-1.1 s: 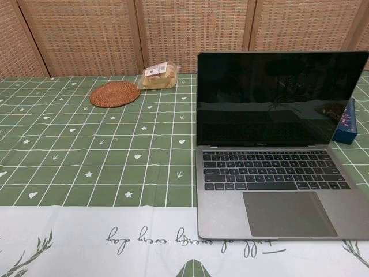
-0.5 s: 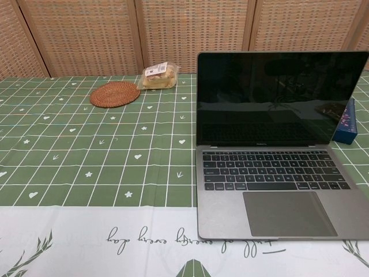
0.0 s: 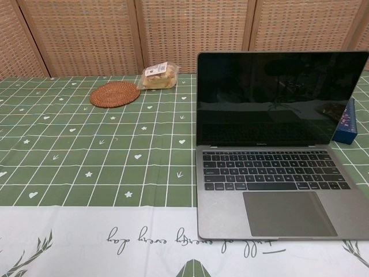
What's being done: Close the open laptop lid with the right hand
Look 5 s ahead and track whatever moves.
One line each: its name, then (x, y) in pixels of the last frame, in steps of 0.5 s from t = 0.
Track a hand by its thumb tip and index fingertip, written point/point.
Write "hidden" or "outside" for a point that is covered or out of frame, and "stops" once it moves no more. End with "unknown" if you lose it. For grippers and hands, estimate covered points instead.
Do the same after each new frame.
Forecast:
gray laptop: (278, 145) (278, 145) (278, 145) (278, 145) (278, 145) (279, 146) (280, 148) (281, 152) (282, 158) (283, 167) (284, 179)
right robot hand: outside outside outside (296, 13)/(269, 23) (293, 31)/(271, 46) (295, 32)/(287, 54) (291, 36)/(291, 59) (288, 46)/(291, 67) (291, 59)/(294, 79) (297, 77)/(302, 96) (305, 99)/(313, 119)

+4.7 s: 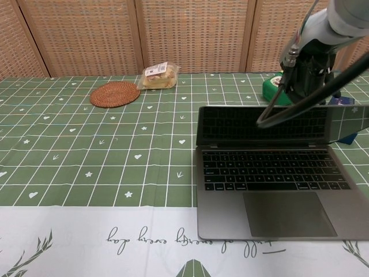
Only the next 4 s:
gray laptop: (284, 173) (284, 184) (284, 189) (284, 192) (283, 192) (283, 193) stops
right robot hand: (300, 88)/(306, 106) (308, 106)/(318, 128) (318, 129)/(327, 149) (325, 149)/(334, 168) (327, 160)/(335, 180) (327, 166)/(335, 185) (328, 172)/(335, 191) (329, 180)/(335, 197) (333, 168)/(326, 173)

